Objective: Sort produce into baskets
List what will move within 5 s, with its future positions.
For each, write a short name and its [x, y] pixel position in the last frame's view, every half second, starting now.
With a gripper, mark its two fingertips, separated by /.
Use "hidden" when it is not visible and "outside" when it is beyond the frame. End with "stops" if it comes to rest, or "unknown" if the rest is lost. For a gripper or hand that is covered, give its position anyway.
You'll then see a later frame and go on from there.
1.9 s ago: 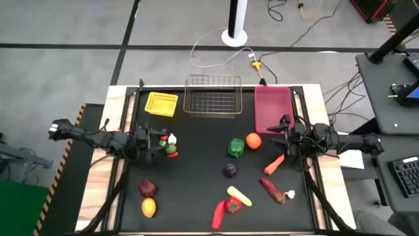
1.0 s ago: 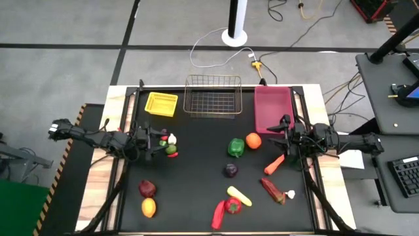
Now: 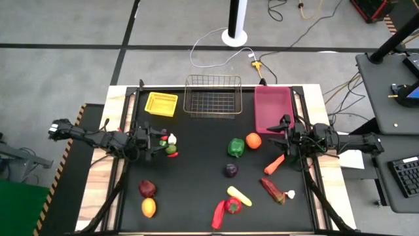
left gripper: [168, 134]/[167, 146] [168, 134]/[167, 146] [168, 134]/[167, 146] [167, 132]/[166, 144] [165, 129]/[163, 140] [164, 127]/[161, 137] [166, 128]/[163, 137] [170, 133]/[167, 142] [172, 139]/[171, 149] [174, 144]/[172, 155] [174, 144]/[172, 155]
right gripper: [266, 128]/[268, 140] [266, 128]/[268, 140] [266, 128]/[268, 140] [266, 129]/[268, 139] [268, 129]/[272, 138] [269, 124]/[274, 134] [264, 117]/[264, 127] [257, 117]/[257, 128] [255, 120]/[256, 130] stops

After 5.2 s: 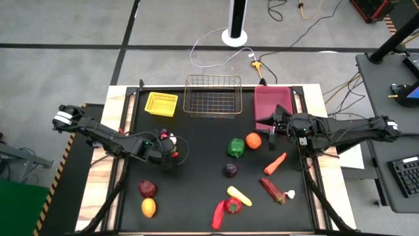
green lime: [171, 149] [172, 149] [172, 149] hidden hidden hidden [181, 148] [183, 147] [185, 146] [189, 140] [191, 126]
left gripper: [174, 144]/[172, 155] [174, 144]/[172, 155] [174, 144]/[173, 156] [174, 146]/[174, 156] [175, 147]/[174, 156] [175, 146]/[174, 155] [180, 144]/[179, 153] [183, 143]/[182, 152] [185, 142]/[184, 151] [188, 135]/[188, 144] [191, 122]/[192, 131]

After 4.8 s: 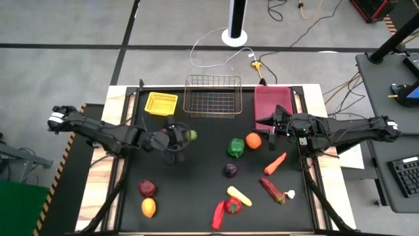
green lime: [191, 135] [192, 113] [198, 92] [207, 80] hidden hidden [201, 104] [203, 105] stops
left gripper: [191, 130]/[191, 140] [191, 109]/[192, 118] [197, 88]/[200, 97] [204, 77]/[209, 85] [204, 83]/[209, 90] [201, 83]/[211, 93] [201, 80]/[213, 90] [195, 92]/[203, 103] [188, 105]/[194, 115] [185, 112]/[188, 123] [187, 113]/[189, 124]
right gripper: [255, 121]/[256, 130] [255, 121]/[256, 130] [255, 121]/[256, 130] [255, 121]/[256, 130] [255, 121]/[256, 130] [255, 121]/[256, 130] [255, 121]/[256, 130] [251, 122]/[253, 132] [247, 122]/[249, 133] [241, 124]/[244, 136] [231, 130]/[235, 142]

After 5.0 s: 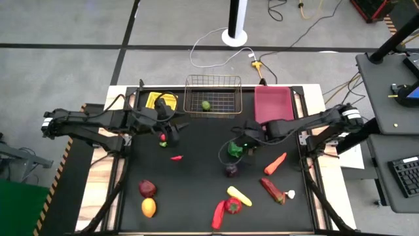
green bell pepper: [236, 147] [236, 147] [236, 147] [236, 148] [236, 149] [234, 144] [235, 147] [234, 149] [236, 159] stops
right gripper: [231, 130]/[235, 142] [230, 136]/[235, 148] [230, 140]/[236, 153] [232, 142]/[238, 155] [232, 142]/[238, 155] [232, 137]/[238, 150] [233, 140]/[238, 153] [232, 143]/[238, 154] [232, 144]/[237, 153] [239, 141]/[244, 154] [235, 149]/[243, 162]

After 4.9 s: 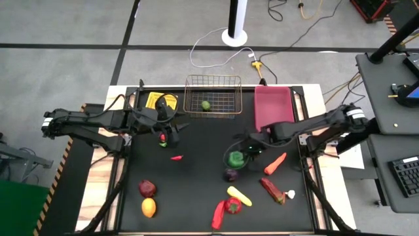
green bell pepper: [236, 159] [236, 159] [235, 159] [235, 159] [242, 142] [254, 117] [266, 103] [269, 99] [266, 96] stops
right gripper: [235, 149]/[243, 162] [234, 152]/[242, 164] [233, 153]/[240, 165] [233, 153]/[240, 164] [240, 136]/[246, 147] [254, 111]/[256, 123] [268, 97]/[266, 109] [271, 93]/[267, 106] [269, 90]/[263, 102] [268, 87]/[261, 100] [264, 92]/[258, 104]

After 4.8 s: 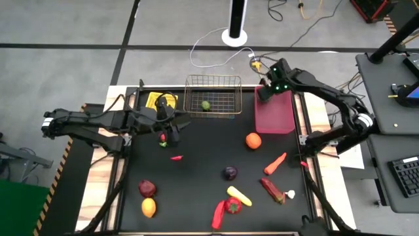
left gripper: [187, 111]/[191, 122] [182, 122]/[184, 133] [177, 133]/[177, 145] [180, 145]/[178, 157] [180, 152]/[178, 162] [179, 154]/[178, 161] [178, 155]/[177, 160] [178, 151]/[177, 154] [172, 127]/[173, 130] [158, 99]/[160, 102] [160, 100]/[162, 103]
right gripper: [267, 85]/[259, 96] [259, 103]/[256, 115] [251, 121]/[253, 134] [248, 131]/[252, 143] [245, 134]/[249, 147] stops

